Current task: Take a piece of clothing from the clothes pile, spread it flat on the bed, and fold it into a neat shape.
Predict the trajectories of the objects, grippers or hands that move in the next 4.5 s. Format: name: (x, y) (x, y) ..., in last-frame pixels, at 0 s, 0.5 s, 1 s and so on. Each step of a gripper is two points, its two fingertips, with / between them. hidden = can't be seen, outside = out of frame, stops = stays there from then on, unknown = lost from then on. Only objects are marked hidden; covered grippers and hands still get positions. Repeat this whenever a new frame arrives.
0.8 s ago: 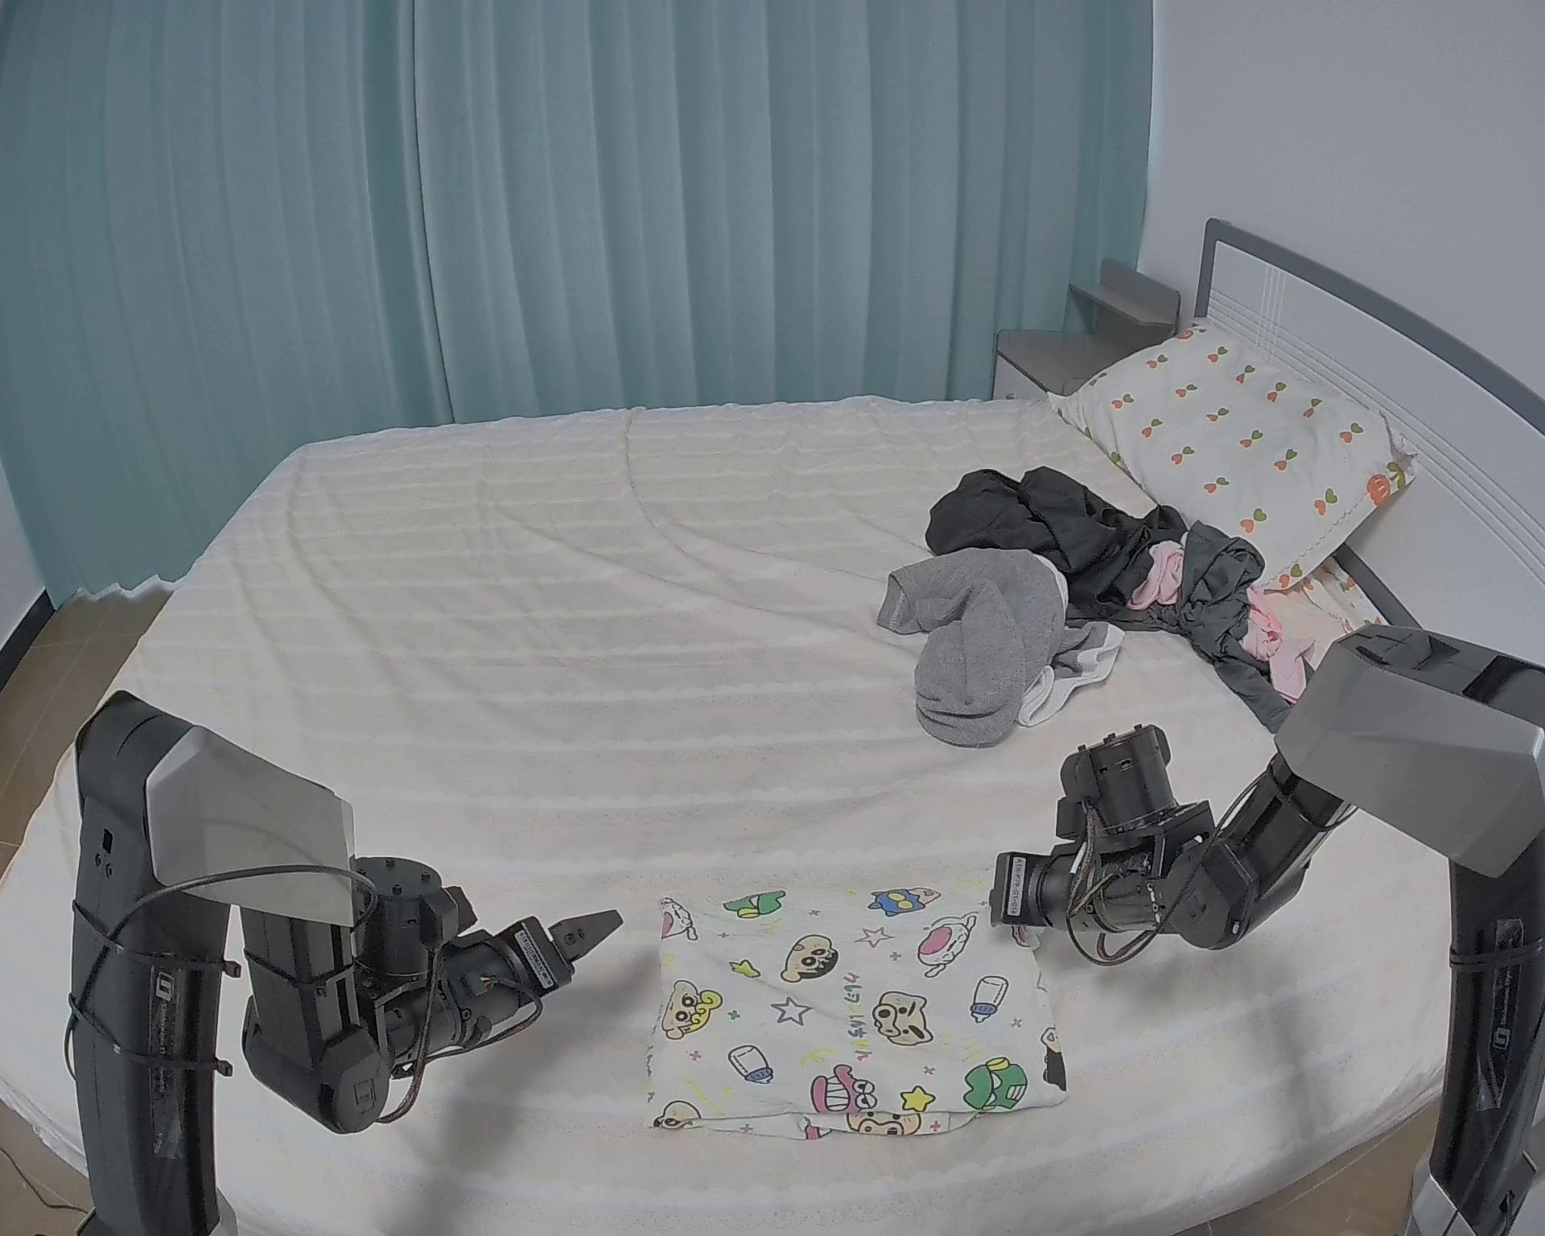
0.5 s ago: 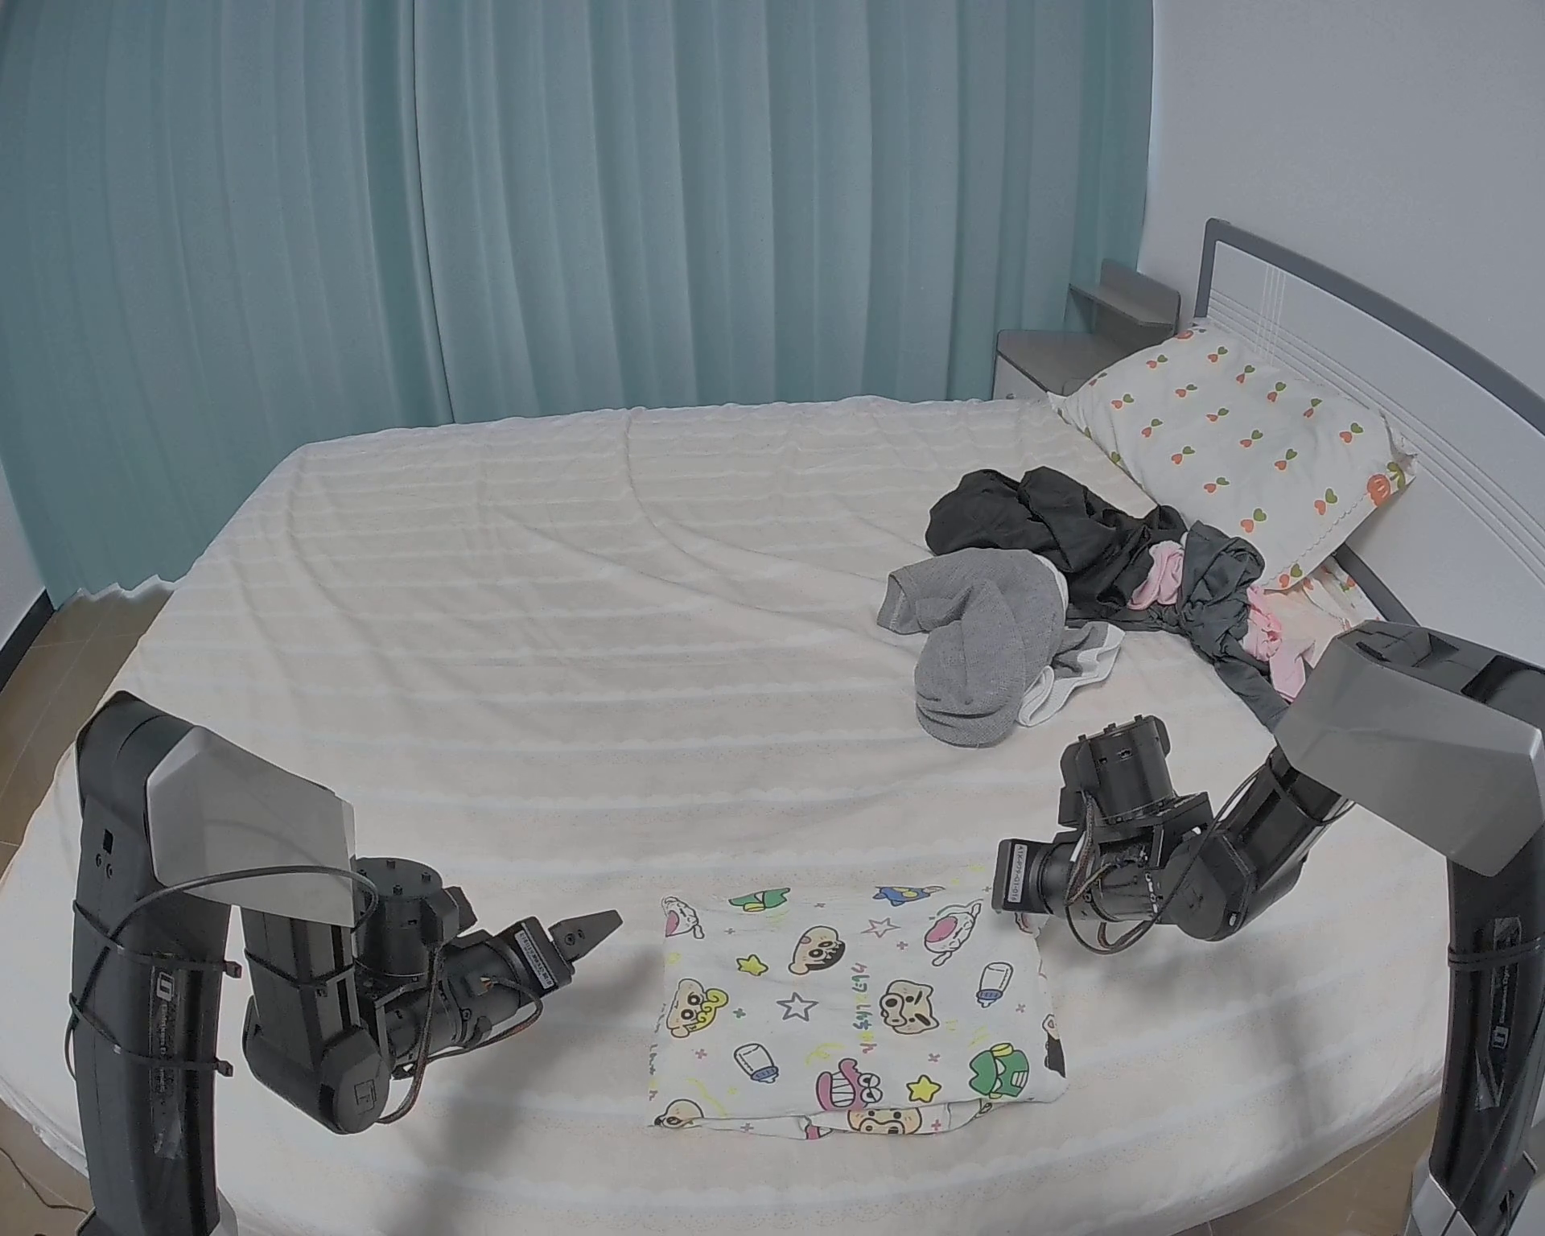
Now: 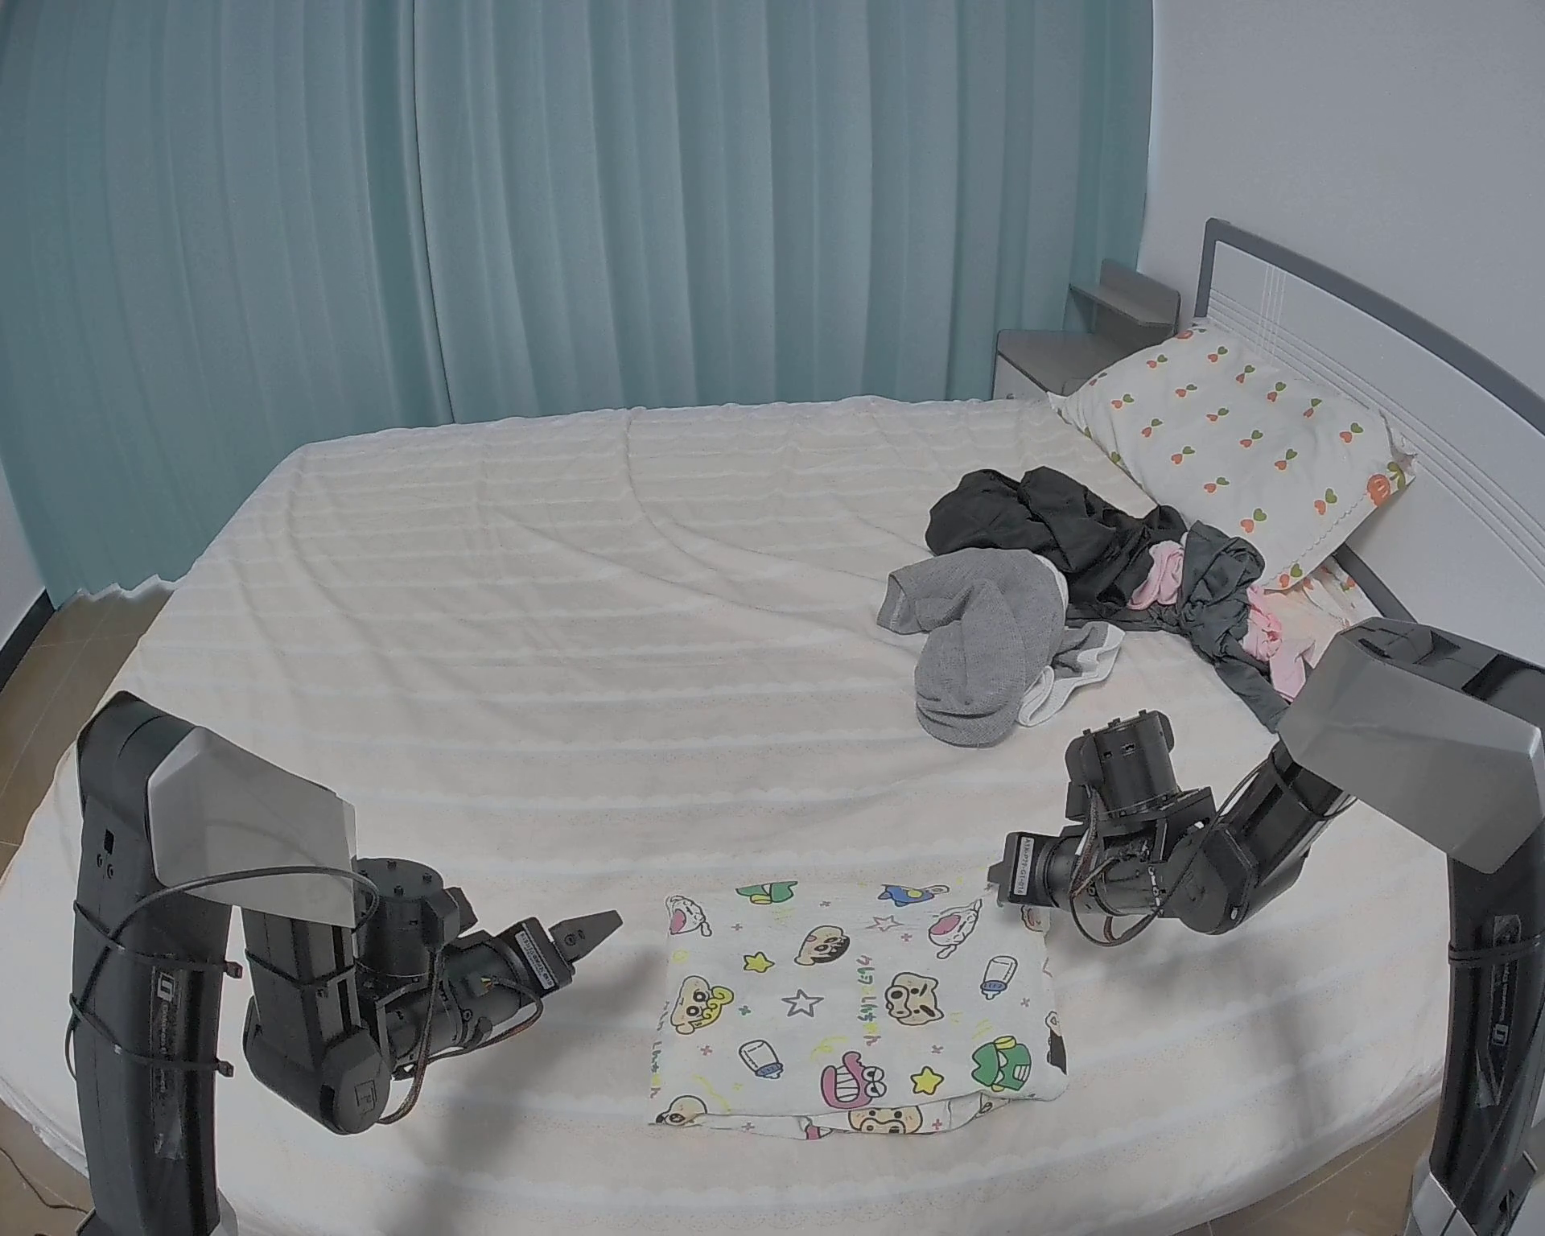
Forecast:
robot's left gripper: (538, 962)/(613, 920) (513, 950)/(586, 903) (367, 838)/(460, 804) (202, 827)/(308, 808) (4, 904)/(84, 888) (6, 997)/(90, 1020) (75, 1027)/(187, 1092) stops
robot's right gripper: (986, 871)/(1034, 877) (1019, 797)/(1122, 821) (1263, 763)/(1363, 791) (1455, 801)/(1524, 829) (1520, 897)/outside (1461, 1010)/(1543, 968) (1442, 1032)/(1539, 968) (1358, 1142)/(1460, 1020) (1338, 1191)/(1427, 1053) (1438, 1040)/(1527, 977)

